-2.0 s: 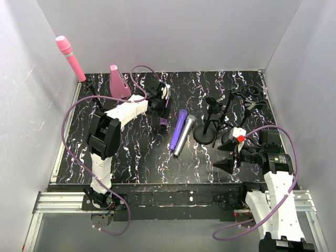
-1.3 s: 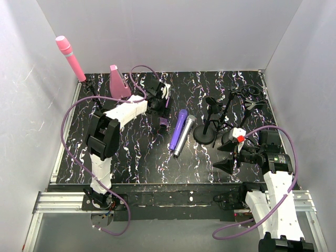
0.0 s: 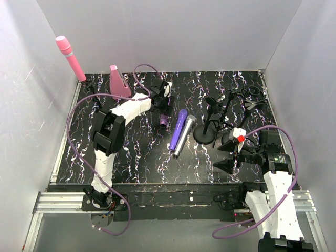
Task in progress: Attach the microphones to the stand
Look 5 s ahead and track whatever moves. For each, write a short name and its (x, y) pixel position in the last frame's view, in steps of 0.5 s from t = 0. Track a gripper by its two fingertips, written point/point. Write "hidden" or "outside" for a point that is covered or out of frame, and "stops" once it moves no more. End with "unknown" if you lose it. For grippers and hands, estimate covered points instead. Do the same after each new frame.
glittery purple microphone: (166, 108) (162, 109) (156, 116) (154, 113) (158, 115) (168, 113) (168, 102) (176, 98) (180, 99) (183, 111) (186, 120)
robot's left gripper: (158, 113)/(169, 115) (157, 116)/(165, 118) (151, 126)/(156, 127) (147, 126)/(153, 127) (154, 129)/(158, 130) (163, 128)/(167, 130) (164, 117)/(168, 118) (175, 114)/(179, 116) (180, 115)/(185, 116) (163, 117)/(173, 124) (179, 117)/(190, 121)
robot's right gripper: (213, 164)/(217, 149) (213, 164)/(217, 149) (213, 163)/(218, 148) (215, 160)/(219, 144) (213, 163)/(212, 145) (205, 159)/(200, 142) (189, 134)/(188, 123) (173, 109)/(180, 108) (171, 111)/(174, 112) (176, 125)/(177, 122) (182, 138)/(180, 132)

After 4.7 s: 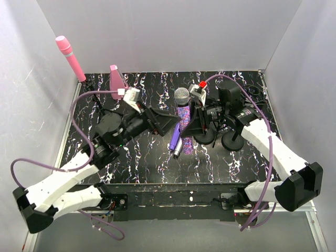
glittery purple microphone: (185, 119) (187, 122) (187, 123) (184, 125) (162, 132) (153, 140) (152, 143) (151, 144) (152, 144) (155, 142) (157, 142)
robot's left gripper: (169, 112)/(181, 117) (185, 115)/(193, 119) (189, 114)/(194, 116) (189, 114)/(193, 117) (160, 122)/(164, 126) (155, 131)/(161, 135) (155, 134)/(161, 138) (154, 134)/(159, 139) (155, 134)/(160, 139) (159, 133)/(164, 138) (160, 132)/(165, 137)
robot's right gripper: (180, 134)/(179, 130) (182, 138)/(180, 133) (182, 139)/(180, 134) (183, 141)/(180, 135) (195, 156)/(191, 139) (211, 150)/(208, 130) (217, 133)/(219, 112) (219, 122)/(222, 103) (216, 119)/(221, 103) (215, 115)/(220, 99) (214, 113)/(218, 98)

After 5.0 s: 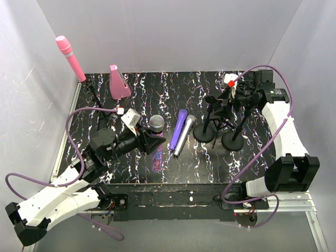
glittery purple microphone: (157, 142) (159, 142) (162, 139) (180, 120) (192, 115) (195, 115) (196, 115) (198, 116) (204, 119) (205, 119) (207, 120)
black round-base microphone stand: (206, 123) (207, 123) (203, 132) (198, 144) (197, 148) (197, 149) (197, 150) (197, 153) stops
robot's left gripper: (160, 132)/(165, 137) (162, 132)/(167, 137) (163, 132)/(168, 137) (186, 110)/(191, 116) (201, 109)/(204, 116) (204, 110)/(206, 117) (204, 109)/(207, 117) (207, 111)/(208, 119) (214, 116)/(214, 123) stops
robot's right gripper: (213, 113)/(218, 98) (212, 112)/(215, 101) (211, 117)/(211, 110) (206, 133)/(205, 125) (204, 139)/(204, 128) (206, 145)/(207, 129) (204, 146)/(204, 131) (203, 140)/(203, 135) stops

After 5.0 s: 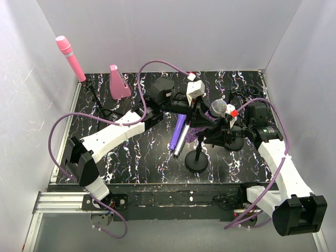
glittery purple microphone: (207, 120) (207, 119) (208, 122) (209, 122) (210, 123) (211, 122) (211, 122) (204, 122) (189, 123) (174, 125) (166, 113)
black round-base microphone stand: (198, 154) (198, 154) (200, 152) (200, 152) (200, 152) (200, 152) (200, 152) (192, 154) (177, 159) (161, 163) (156, 153)
robot's left gripper: (216, 117)/(216, 124) (216, 116)/(216, 123) (214, 112)/(217, 128) (205, 106)/(210, 124) (194, 119)/(198, 138) (203, 122)/(207, 142) (206, 128)/(208, 136) (196, 131)/(200, 140) (177, 135)/(181, 144) (166, 135)/(171, 143) (164, 125)/(170, 133)
robot's right gripper: (203, 140)/(203, 135) (203, 147)/(203, 132) (205, 148)/(204, 132) (205, 149)/(205, 133) (207, 149)/(208, 133) (208, 149)/(209, 132) (208, 148)/(209, 132) (210, 148)/(211, 131) stops

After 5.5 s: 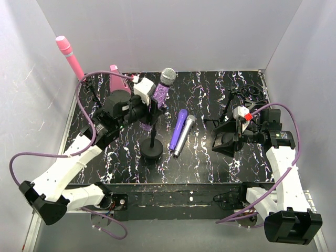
glittery purple microphone: (159, 97) (144, 84) (137, 82) (133, 83) (129, 83) (120, 79) (117, 83) (114, 86) stops
black round-base microphone stand: (153, 139) (145, 127) (140, 124) (137, 123) (131, 122) (125, 115) stops
robot's left gripper: (154, 105)/(162, 110) (141, 93)/(149, 97) (134, 91)/(143, 94) (130, 91)/(139, 94) (126, 91)/(134, 93) (118, 87)/(127, 89) (116, 92)/(125, 94) (108, 91)/(125, 94) (99, 96)/(120, 97) (97, 106)/(117, 105) (97, 119)/(118, 117)
robot's right gripper: (212, 148)/(214, 130) (212, 148)/(214, 131) (212, 148)/(214, 131) (212, 148)/(214, 131) (212, 148)/(214, 131) (211, 148)/(213, 131) (211, 148)/(213, 131) (211, 148)/(213, 131) (212, 148)/(214, 131) (212, 149)/(214, 132) (213, 159)/(215, 142)

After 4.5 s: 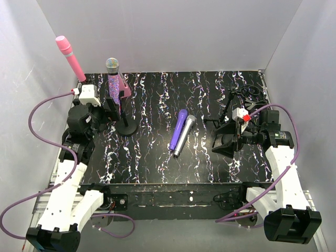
robot's left gripper: (97, 105)/(117, 104) (97, 118)/(118, 116) (99, 123)/(120, 122) (119, 129)/(135, 132) (134, 133)/(146, 135) (144, 138)/(156, 141) (147, 142)/(159, 146) (147, 141)/(159, 146) stops
robot's right gripper: (212, 149)/(214, 132) (213, 158)/(215, 141) (214, 163)/(217, 145) (216, 165)/(219, 147) (216, 164)/(220, 147) (216, 163)/(221, 147) (217, 162)/(222, 146) (218, 162)/(223, 146) (219, 162)/(225, 147) (226, 143)/(236, 128) (238, 119)/(251, 109)

